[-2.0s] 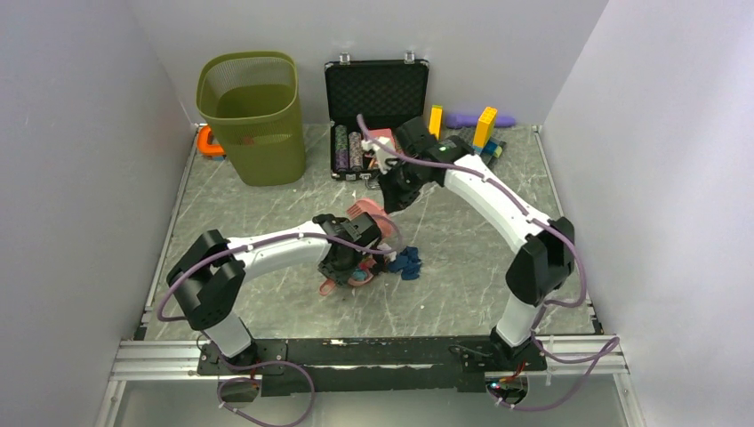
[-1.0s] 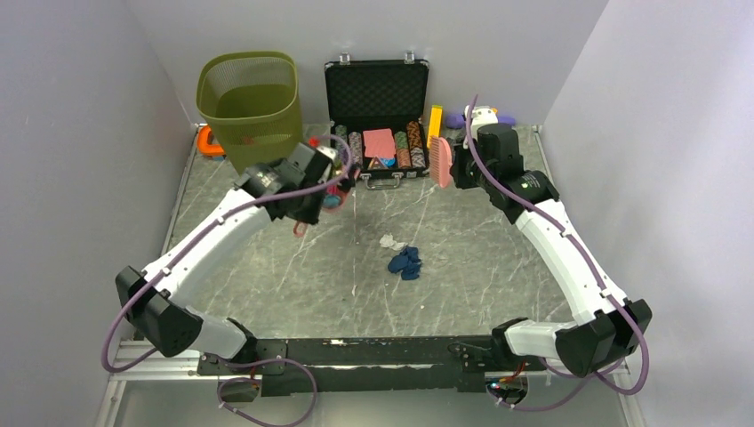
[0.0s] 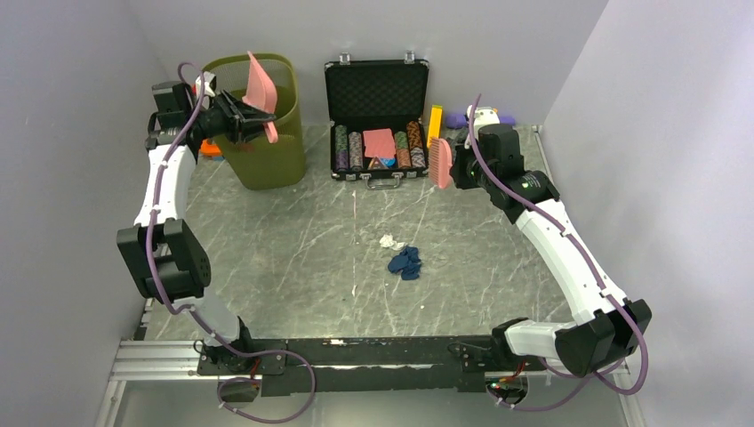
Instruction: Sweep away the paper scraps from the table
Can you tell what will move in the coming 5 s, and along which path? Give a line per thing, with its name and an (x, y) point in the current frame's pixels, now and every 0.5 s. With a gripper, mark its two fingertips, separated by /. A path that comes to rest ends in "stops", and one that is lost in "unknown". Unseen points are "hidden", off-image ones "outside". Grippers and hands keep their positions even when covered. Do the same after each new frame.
pink dustpan: (260, 94) (259, 78) (327, 92) (355, 208) (353, 213) (355, 219) (353, 242) (345, 274) (351, 282) (358, 280) (360, 280)
pink hand brush: (442, 163) (439, 164) (424, 177) (424, 142) (402, 169) (389, 192) (418, 202) (450, 230) (425, 242) (384, 233) (381, 228)
dark blue paper scrap: (399, 262) (399, 262) (399, 262) (399, 262) (399, 262) (399, 262) (399, 262) (399, 262) (399, 262) (365, 281) (366, 281)
dark blue paper scrap: (411, 265) (411, 265) (411, 265) (411, 265) (411, 265) (411, 265) (411, 265) (411, 265) (411, 265) (394, 273) (392, 272)
robot's left gripper: (274, 124)/(275, 117) (272, 108)/(271, 101) (329, 129)/(334, 127) (331, 235)/(339, 237) (333, 234)/(341, 238) (332, 231)/(341, 235) (320, 259)/(327, 262) (316, 284)/(323, 289) (327, 289)/(334, 294) (334, 287)/(340, 292) (337, 291)/(344, 296)
robot's right gripper: (453, 170)/(455, 170) (451, 171)/(452, 171) (438, 181)/(440, 181) (446, 162)/(447, 162) (413, 189)/(414, 189) (405, 206)/(406, 206) (439, 202)/(441, 203) (455, 222)/(457, 222) (418, 233)/(419, 233) (385, 231)/(387, 231) (413, 215)/(415, 215)

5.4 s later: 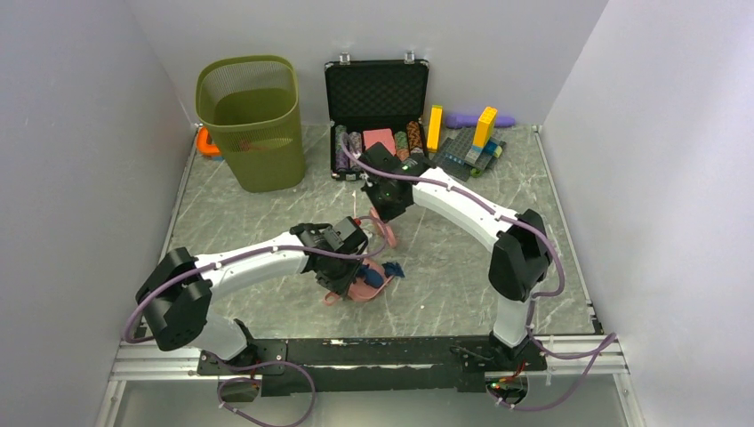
pink dustpan: (360, 281) (358, 279) (363, 285) (369, 291) (371, 287) (357, 237) (341, 177) (304, 119) (271, 84) (267, 76) (272, 93)
pink hand brush: (383, 225) (367, 225) (415, 238) (396, 252) (409, 227) (425, 219) (440, 217) (447, 216) (441, 217) (437, 217) (434, 219)
dark blue paper scrap: (371, 277) (366, 275) (370, 282) (377, 289) (371, 291) (355, 244) (338, 186) (301, 128) hidden hidden hidden
dark blue paper scrap: (394, 270) (392, 265) (396, 270) (395, 283) (388, 283) (372, 233) (354, 174) (312, 116) (264, 88) hidden hidden
robot's left gripper: (337, 291)/(345, 295) (334, 291)/(341, 294) (338, 296)/(345, 301) (343, 303)/(350, 308) (344, 298)/(351, 303) (337, 281)/(345, 285) (323, 227)/(331, 230) (297, 140)/(305, 140) (281, 118)/(280, 111) (275, 104)/(271, 98) (273, 107)/(270, 100)
robot's right gripper: (386, 220)/(388, 219) (371, 227)/(372, 226) (421, 224)/(423, 224) (404, 250)/(406, 249) (416, 227)/(418, 227) (456, 210)/(458, 210) (461, 214)/(463, 215) (456, 218)/(459, 218) (451, 220)/(453, 220) stops

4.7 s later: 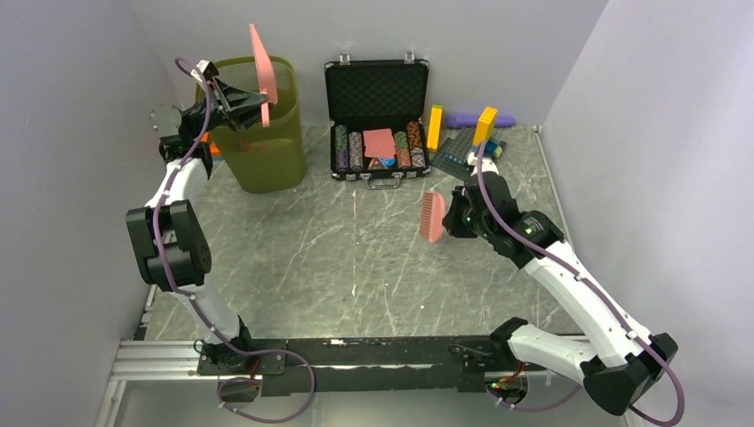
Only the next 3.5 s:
pink dustpan: (264, 73) (284, 119) (308, 173) (333, 226) (339, 233) (335, 238) stops
pink hand brush: (435, 217) (433, 221) (430, 225) (428, 229) (436, 237) (439, 256) stops
robot's left gripper: (272, 105)/(268, 98) (285, 114)/(284, 109) (322, 180)/(330, 180) (311, 251)/(320, 252) (319, 257)/(327, 258) (308, 243)/(340, 247) (271, 234)/(305, 232) (258, 244)/(291, 239)
robot's right gripper: (446, 220)/(448, 220) (443, 221)/(445, 221) (435, 227)/(437, 227) (440, 237)/(442, 238) (447, 245)/(448, 245) (443, 236)/(473, 247) (470, 218)/(502, 227) (489, 224)/(520, 231)

